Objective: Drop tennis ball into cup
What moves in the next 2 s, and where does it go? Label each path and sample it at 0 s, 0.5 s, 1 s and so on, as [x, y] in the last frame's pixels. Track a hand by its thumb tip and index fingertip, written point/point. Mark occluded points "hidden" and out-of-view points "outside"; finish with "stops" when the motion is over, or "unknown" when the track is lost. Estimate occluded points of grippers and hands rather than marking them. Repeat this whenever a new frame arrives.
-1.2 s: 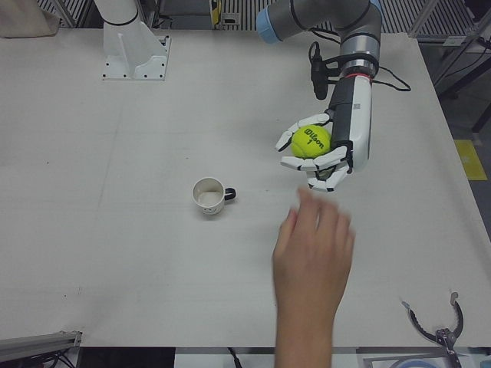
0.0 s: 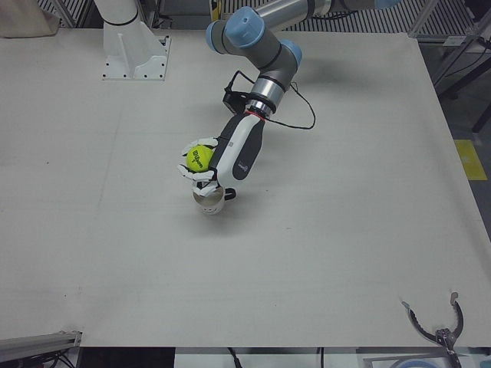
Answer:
yellow tennis ball: [200, 159] [197, 159] [200, 172] [209, 196] [209, 196]
robot hand: [183, 154]/[179, 166] [185, 153]/[173, 181] [186, 154]/[172, 195] [184, 157]/[175, 205] [179, 150]/[171, 202]

